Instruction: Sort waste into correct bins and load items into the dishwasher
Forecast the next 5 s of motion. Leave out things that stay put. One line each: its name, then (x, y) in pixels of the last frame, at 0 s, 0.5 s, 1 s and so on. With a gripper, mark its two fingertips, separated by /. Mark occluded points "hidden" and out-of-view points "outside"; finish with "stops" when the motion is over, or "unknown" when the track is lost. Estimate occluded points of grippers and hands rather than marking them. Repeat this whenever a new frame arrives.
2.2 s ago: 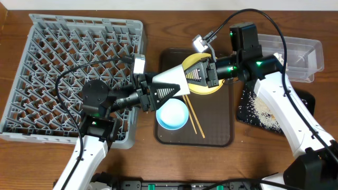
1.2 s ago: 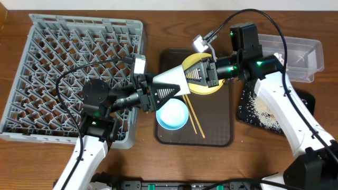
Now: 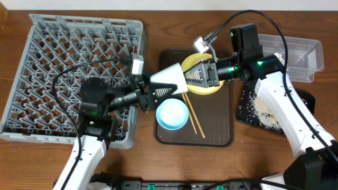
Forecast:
white cup: (169, 80) (144, 72) (126, 70) (107, 79) hidden (89, 112) (89, 111) (89, 110) (88, 113) (87, 116) (86, 117)
left gripper: (177, 87)/(174, 78) (152, 76)/(147, 69) (134, 72)/(127, 65) (115, 80)/(104, 75) (98, 98)/(80, 97) (99, 110)/(79, 108) (99, 108)/(79, 107) (100, 107)/(79, 106) (100, 109)/(78, 108) (100, 110)/(77, 109) (104, 104)/(81, 101)
right gripper: (181, 74)/(183, 82) (193, 78)/(195, 81) (205, 83)/(208, 84) (218, 88)/(222, 89) (228, 89)/(233, 90) stops

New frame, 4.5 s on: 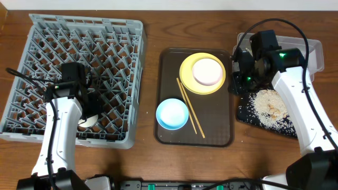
light blue bowl: (172, 114) (172, 114) (172, 114) (172, 114) (172, 114) hidden hidden hidden (124, 72) (115, 74) (107, 77)
left gripper: (100, 110)/(77, 109) (104, 104)/(81, 101) (132, 101)/(116, 92) (169, 106)/(158, 96) (186, 113)/(176, 105) (187, 113)/(180, 107) (184, 109)/(182, 106) (160, 88)/(157, 85) (135, 67)/(132, 63) (121, 68)/(119, 64) (107, 68)/(105, 66)
right gripper: (228, 91)/(233, 92) (228, 91)/(233, 92) (238, 88)/(243, 90) (249, 85)/(253, 89) stops

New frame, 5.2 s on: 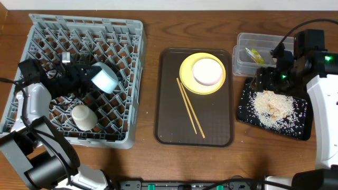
light blue bowl: (104, 78) (102, 86) stops
pale pink bowl: (207, 72) (207, 72) (207, 72) (207, 72) (207, 72) (207, 72) (202, 74) (190, 76) (186, 79) stops
yellow plate: (202, 73) (202, 73) (202, 73) (202, 73) (202, 73) (202, 73) (202, 73) (188, 73) (182, 75) stops
left gripper: (102, 69)/(100, 66) (92, 73)/(86, 66) (77, 74)/(76, 63) (138, 64)/(132, 53) (194, 81)/(186, 70) (215, 83)/(206, 74) (206, 84)/(199, 78) (203, 85)/(196, 79) (193, 78)/(185, 71) (185, 70)/(175, 63) (198, 81)/(189, 74)
right gripper: (251, 86)/(255, 90) (251, 87)/(255, 90) (251, 87)/(255, 90) (250, 87)/(254, 90) (263, 90)/(267, 93) stops

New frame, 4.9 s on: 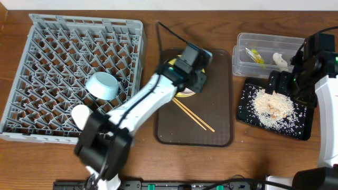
pale pink bowl: (186, 80) (186, 80) (181, 77) (175, 74) (170, 66) (136, 52) (123, 46) (117, 54) (111, 60) (109, 61) (108, 61)
left gripper: (198, 80)/(189, 73) (200, 84)/(192, 78) (193, 80)/(186, 75) (189, 78)/(186, 76) (184, 71)/(182, 69) (148, 52)/(145, 48) (129, 43)/(128, 40) (121, 49)/(119, 47) (108, 51)/(106, 48) (106, 56)/(101, 51) (106, 62)/(99, 54)

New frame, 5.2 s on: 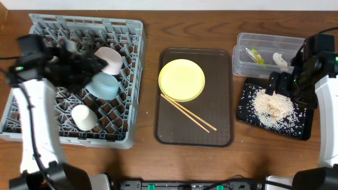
wooden chopstick: (185, 113) (185, 113) (185, 113) (185, 113) (185, 114) (185, 114) (185, 114) (184, 116) (183, 117) (176, 114) (161, 103)
wooden chopstick: (191, 113) (191, 113) (191, 113) (190, 113) (191, 113) (192, 113) (194, 113) (195, 114) (197, 115) (199, 115) (204, 113)
left gripper: (107, 64)/(98, 56) (150, 84)/(141, 77) (177, 100)/(170, 93) (180, 109)/(180, 100) (181, 114)/(186, 105) (181, 113)/(186, 106) (181, 112)/(185, 106) (180, 112)/(184, 108) (179, 113)/(181, 110) (172, 108)/(175, 107) (158, 96)/(161, 95)

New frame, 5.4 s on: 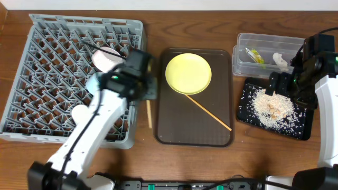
wooden chopstick: (148, 95) (130, 90) (130, 86) stops
left gripper: (147, 86)/(149, 86) (129, 81)/(132, 81) (128, 80)/(132, 80) (149, 84)/(157, 85) (181, 98)/(190, 96) (196, 108)/(204, 104) (200, 113)/(206, 107) (197, 112)/(204, 105) (196, 109)/(202, 104) (198, 109)/(203, 105) (200, 109)/(203, 106)

